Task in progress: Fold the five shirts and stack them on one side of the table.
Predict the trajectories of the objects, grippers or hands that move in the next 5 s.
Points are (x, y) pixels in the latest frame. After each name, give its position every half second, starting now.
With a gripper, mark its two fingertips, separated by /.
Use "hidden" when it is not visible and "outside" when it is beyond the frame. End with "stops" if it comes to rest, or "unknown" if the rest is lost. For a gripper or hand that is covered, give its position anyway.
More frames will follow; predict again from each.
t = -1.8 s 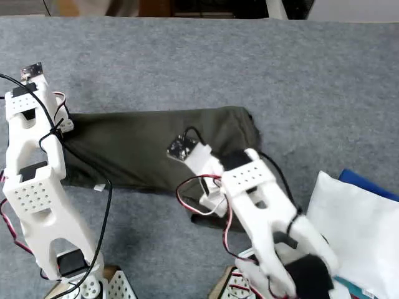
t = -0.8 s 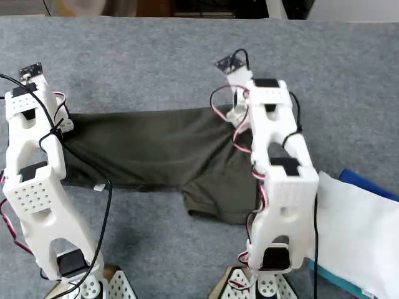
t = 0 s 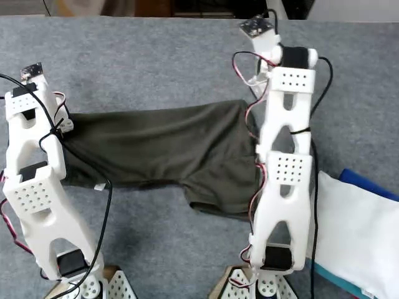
olive green shirt: (167, 152) (167, 152) (167, 152) (167, 152) (167, 151) (165, 149) (161, 145) stops
left gripper: (66, 141)/(61, 143) (66, 141)/(61, 143) (66, 141)/(61, 143) (66, 141)/(61, 143) (66, 141)/(61, 143) (66, 141)/(61, 143) (66, 141)/(61, 143) (66, 141)/(61, 143) (66, 143)/(61, 144) (66, 145)/(60, 147) (71, 150)/(60, 152)
right gripper: (269, 107)/(264, 110) (278, 137)/(271, 140) (269, 172)/(253, 181) (256, 198)/(232, 214) (237, 196)/(224, 207) (229, 185)/(224, 190) (228, 150)/(223, 154) (228, 120)/(220, 123) (240, 124)/(230, 128) (257, 136)/(247, 140) (267, 140)/(258, 144)

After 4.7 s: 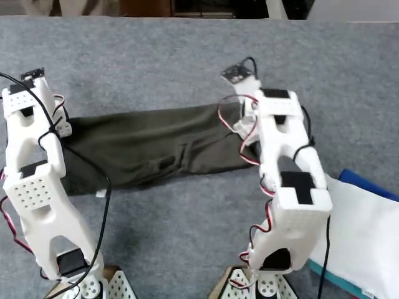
olive green shirt: (159, 145) (160, 145) (162, 145) (162, 145) (163, 145) (163, 145) (147, 147) (155, 146) (174, 144) (185, 143) (186, 142)
left gripper: (66, 146)/(60, 148) (74, 152)/(59, 155) (83, 158)/(59, 162) (87, 159)/(62, 164) (89, 157)/(64, 164) (82, 158)/(68, 162) (52, 149)/(46, 152) (98, 132)/(92, 134) (168, 126)/(163, 125) (218, 127)/(213, 125) (231, 125)/(215, 125)
right gripper: (264, 141)/(254, 145) (269, 139)/(261, 143) (275, 137)/(268, 141) (275, 128)/(269, 132) (274, 112)/(267, 118) (316, 92)/(308, 100) (335, 112)/(327, 115) (333, 126)/(325, 126) stops

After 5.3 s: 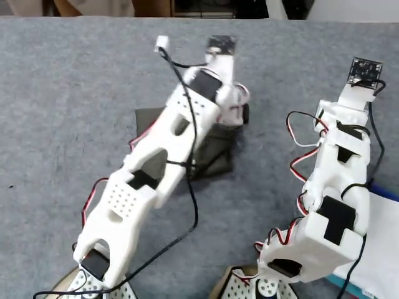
left gripper: (246, 122)/(214, 125) (161, 101)/(143, 107) (150, 117)/(139, 119) (142, 127)/(136, 127) stops
right gripper: (331, 125)/(324, 126) (312, 125)/(305, 127) (251, 128)/(244, 132) (208, 135)/(201, 139) (221, 145)/(215, 149) (229, 147)/(223, 151) (226, 139)/(220, 142) (211, 131)/(205, 134) (206, 137)/(199, 141) (213, 149)/(206, 153) (232, 159)/(226, 163)

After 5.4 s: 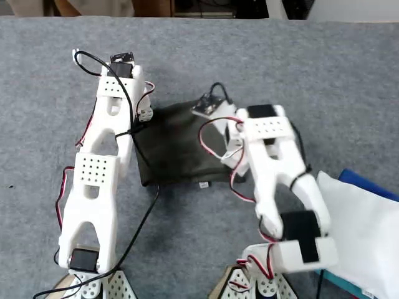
olive green shirt: (190, 142) (190, 142) (190, 141) (190, 140) (190, 140) (190, 138) (192, 137) (199, 134) (221, 131) (287, 133) (351, 167)
left gripper: (142, 127)/(136, 127) (142, 127)/(136, 127) (142, 127)/(136, 127) (142, 127)/(136, 127) (142, 127)/(136, 127) (142, 127)/(136, 127) (146, 125)/(134, 127) (150, 118)/(123, 126) (132, 105)/(98, 124) (128, 101)/(95, 123) (128, 100)/(95, 123)
right gripper: (246, 174)/(240, 178) (272, 162)/(260, 169) (260, 161)/(245, 167) (248, 159)/(230, 164) (236, 158)/(214, 162) (231, 156)/(217, 158) (230, 151)/(223, 152) (240, 141)/(233, 142) (264, 131)/(258, 132) (321, 124)/(315, 124) (386, 166)/(381, 164)

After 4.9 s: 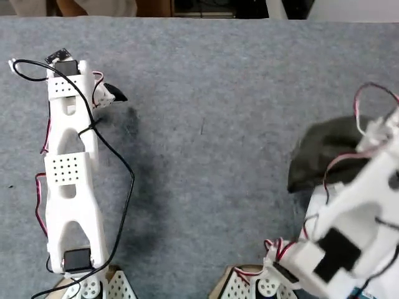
olive green shirt: (345, 156) (363, 190) (371, 204) (371, 218) stops
left gripper: (128, 100)/(95, 123) (128, 100)/(95, 123) (128, 100)/(95, 123) (128, 101)/(95, 123) (121, 111)/(92, 124) (102, 131)/(84, 135) (93, 162)/(82, 162) (103, 199)/(93, 199) (108, 222)/(99, 222) (109, 229)/(100, 229) (108, 232)/(100, 232)
right gripper: (377, 150)/(372, 148) outside outside outside (325, 172)/(322, 180) (298, 168)/(294, 177) (268, 169)/(263, 178) (263, 179)/(257, 187) (261, 189)/(255, 196) (259, 202)/(252, 209) (259, 202)/(252, 209)

